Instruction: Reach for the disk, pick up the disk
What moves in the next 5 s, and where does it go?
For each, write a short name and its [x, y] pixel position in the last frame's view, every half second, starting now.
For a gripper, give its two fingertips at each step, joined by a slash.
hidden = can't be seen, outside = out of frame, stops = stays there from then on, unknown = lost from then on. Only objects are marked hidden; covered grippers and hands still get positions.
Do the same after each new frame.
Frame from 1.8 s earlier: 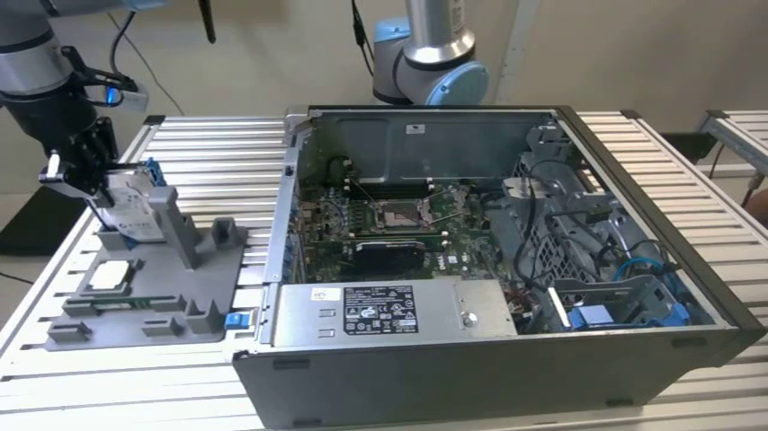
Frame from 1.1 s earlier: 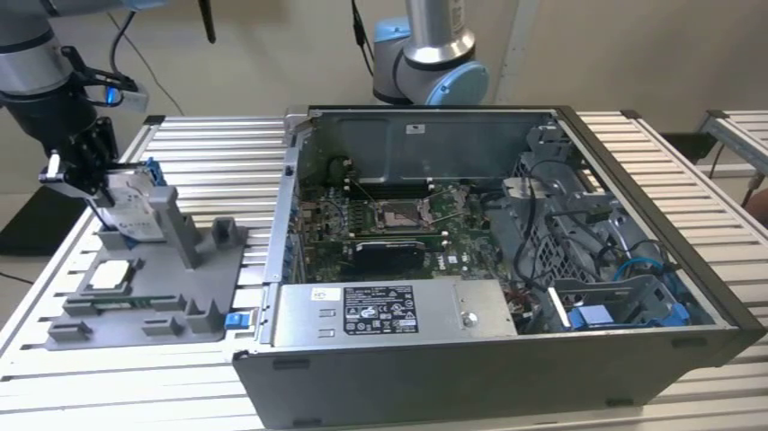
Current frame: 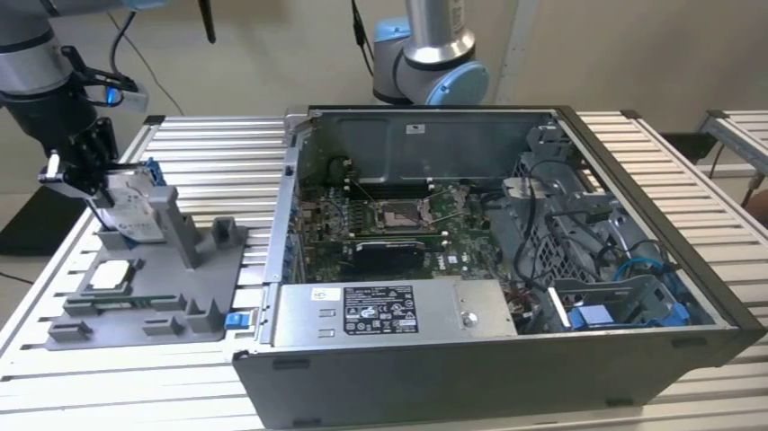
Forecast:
hard disk in blue caddy: [137, 207] [135, 202] [131, 195] [126, 187] [122, 179] [117, 170] [112, 162] [107, 153] [101, 142] [95, 132] [88, 119]
gripper: [113, 208]/[113, 208] [111, 205]/[111, 205] [106, 197]/[106, 197] [101, 189]/[101, 189] [96, 181]/[96, 181] [91, 174]/[91, 174] [86, 165]/[86, 165] [81, 157]/[81, 157] [75, 148]/[75, 148] [69, 137]/[69, 137] [61, 124]/[61, 124]

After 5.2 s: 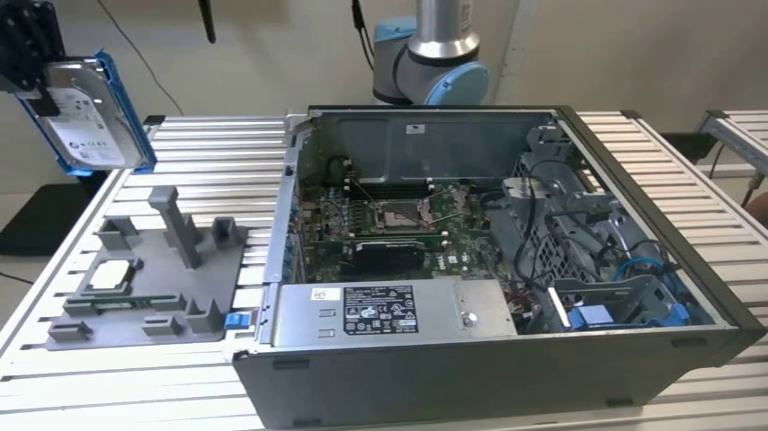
hard disk in blue caddy: [85, 114] [78, 100] [71, 87] [65, 75] [62, 70] [61, 69] [58, 63] [60, 58] [68, 58] [76, 58] [87, 57]
gripper: [58, 120]/[58, 120] [51, 108]/[51, 108] [43, 95]/[43, 95] [36, 83]/[36, 83] [31, 76]/[31, 76] [31, 76]/[31, 76] [28, 71]/[28, 71] [24, 64]/[24, 64] [27, 64]/[27, 64] [42, 64]/[42, 64] [59, 63]/[59, 63]

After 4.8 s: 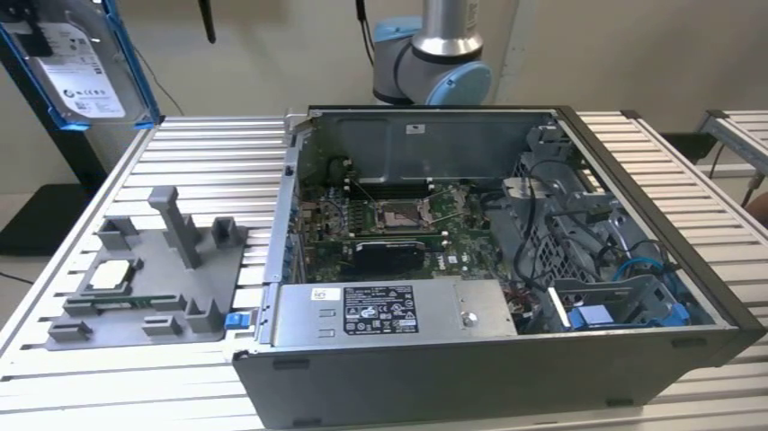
hard disk in blue caddy: [80, 57] [98, 57] [116, 57] [136, 57] [151, 57] [166, 57] [181, 56] [195, 56] [209, 56] [224, 56] [238, 56]
gripper: [52, 63]/[52, 63] [70, 63]/[70, 63] [90, 62]/[90, 62] [109, 62]/[109, 62] [124, 61]/[124, 61] [139, 61]/[139, 61] [155, 60]/[155, 60] [170, 60]/[170, 60] [186, 59]/[186, 59] [200, 59]/[200, 59] [215, 58]/[215, 58]

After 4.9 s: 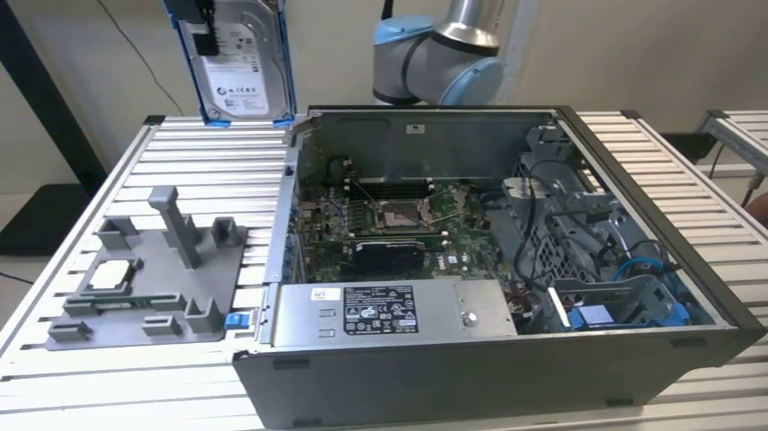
hard disk in blue caddy: [235, 56] [251, 56] [267, 56] [282, 56] [299, 56] [315, 56] [330, 56] [349, 56] [361, 56] [380, 56] [399, 56]
gripper: [212, 58]/[212, 58] [228, 58]/[228, 58] [244, 57]/[244, 57] [259, 57]/[259, 57] [275, 56]/[275, 56] [290, 56]/[290, 56] [305, 56]/[305, 56] [320, 55]/[320, 55] [334, 55]/[334, 55] [349, 54]/[349, 54] [369, 54]/[369, 54]

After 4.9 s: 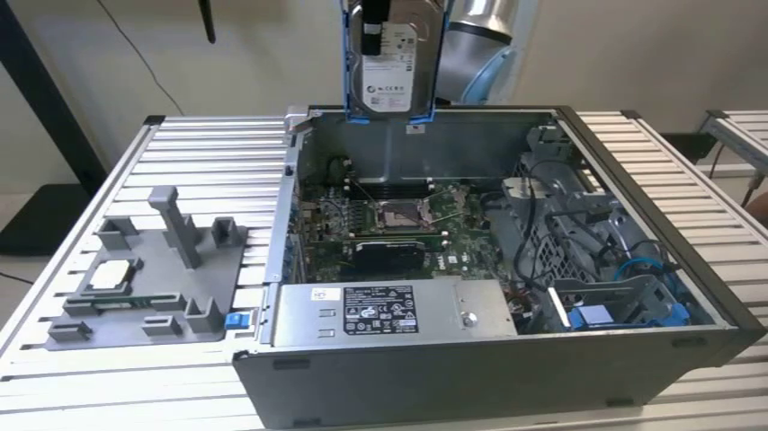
hard disk in blue caddy: [395, 56] [415, 56] [436, 56] [455, 56] [473, 57] [492, 57] [510, 57] [534, 58] [555, 59] [570, 60] [581, 62]
gripper: [365, 54]/[365, 54] [385, 54]/[385, 54] [405, 54]/[405, 54] [424, 54]/[424, 54] [444, 53]/[444, 53] [463, 53]/[463, 53] [483, 52]/[483, 52] [502, 52]/[502, 52] [521, 53]/[521, 53] [540, 55]/[540, 55] [551, 57]/[551, 57]

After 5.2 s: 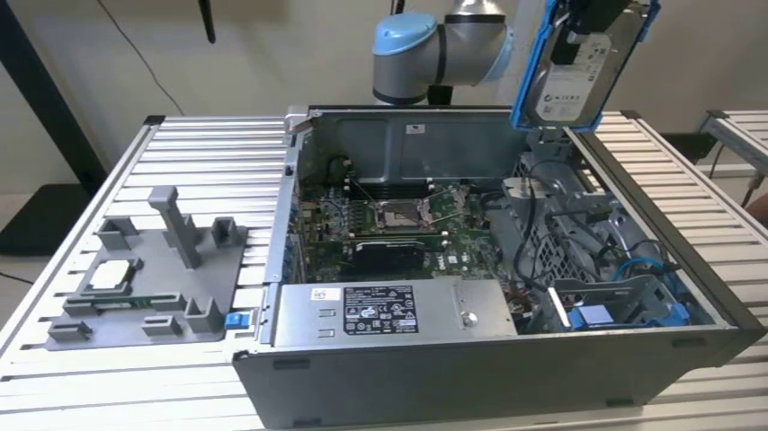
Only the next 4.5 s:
hard disk in blue caddy: [584, 63] [592, 68] [600, 73] [609, 78] [617, 83] [628, 89] [639, 97] [650, 107] [662, 117] [673, 128]
gripper: [554, 58]/[554, 58] [563, 60]/[563, 60] [570, 65]/[570, 65] [576, 71]/[576, 71] [584, 75]/[584, 75] [592, 80]/[592, 80] [602, 87]/[602, 87] [612, 96]/[612, 96] [623, 106]/[623, 106] [634, 118]/[634, 118]

